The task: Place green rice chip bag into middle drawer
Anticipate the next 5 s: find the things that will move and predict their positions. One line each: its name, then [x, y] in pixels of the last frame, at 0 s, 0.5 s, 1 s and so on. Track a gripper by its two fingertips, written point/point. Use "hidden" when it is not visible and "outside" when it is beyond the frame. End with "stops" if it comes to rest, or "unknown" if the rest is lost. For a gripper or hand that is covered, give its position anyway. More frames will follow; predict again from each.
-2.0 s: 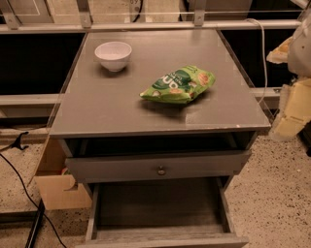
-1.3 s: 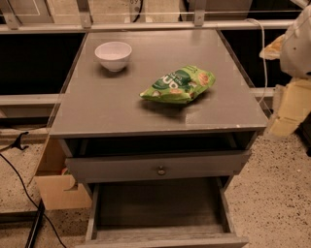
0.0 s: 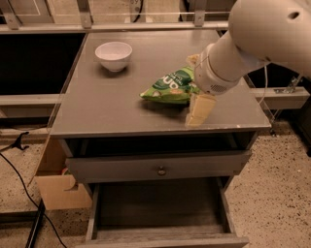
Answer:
green rice chip bag: [179, 86] [179, 86] [179, 86] [178, 85] [177, 82] [177, 83] [177, 84] [181, 78] [185, 72] [198, 76] [200, 80]
robot gripper: [187, 60]/[189, 125] [178, 57]/[178, 122] [172, 54]/[172, 119] [169, 65]/[168, 109] [166, 79]/[166, 97] [167, 81]/[167, 93] [167, 82]/[167, 92] [177, 69]/[176, 80] [187, 55]/[185, 67] [206, 58]/[205, 71] [208, 62]/[208, 75]

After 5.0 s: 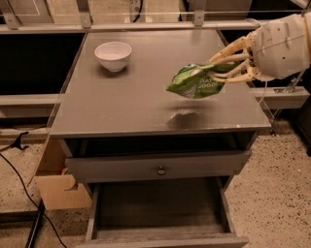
green rice chip bag: [200, 80] [205, 81] [217, 88] [241, 114] [247, 145] [240, 175] [221, 200] [200, 221] [188, 231] [183, 231] [182, 221]
robot gripper: [208, 62]/[208, 75] [214, 63]/[214, 76] [227, 67]/[228, 81] [260, 93]/[261, 109] [276, 126]/[277, 143] [272, 160]/[275, 178] [249, 190]/[252, 209] [221, 216]/[226, 233] [205, 229]/[211, 243] [199, 231]/[204, 242] [197, 223]/[201, 235]

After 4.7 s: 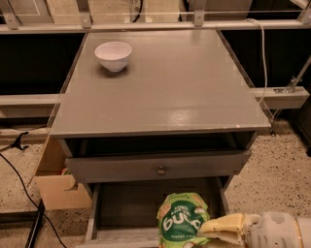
green rice chip bag: [184, 228] [181, 218] [179, 214] [177, 214] [172, 214] [167, 213] [167, 215] [167, 216] [161, 211] [155, 207] [152, 207]
robot gripper: [200, 230]/[205, 241] [196, 220]/[200, 232] [193, 217]/[197, 229] [190, 216]/[194, 228] [184, 214]/[188, 225] [179, 213]/[183, 223] [180, 216]/[183, 226] [179, 217]/[183, 227] [172, 212]/[176, 221] [164, 208]/[167, 216] [159, 207]/[163, 214]

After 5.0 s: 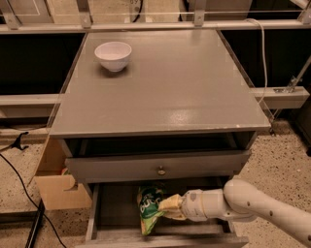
green rice chip bag: [152, 207] [154, 205] [156, 204] [157, 203] stops
robot gripper: [159, 207]/[163, 214] [159, 206]/[162, 212] [160, 205]/[163, 211] [161, 204]/[164, 210] [161, 203]/[165, 209] [161, 203]/[165, 209] [161, 203]/[165, 208] [162, 204]/[166, 210] [162, 204]/[166, 210] [156, 200]/[166, 211] [151, 196]/[167, 213]

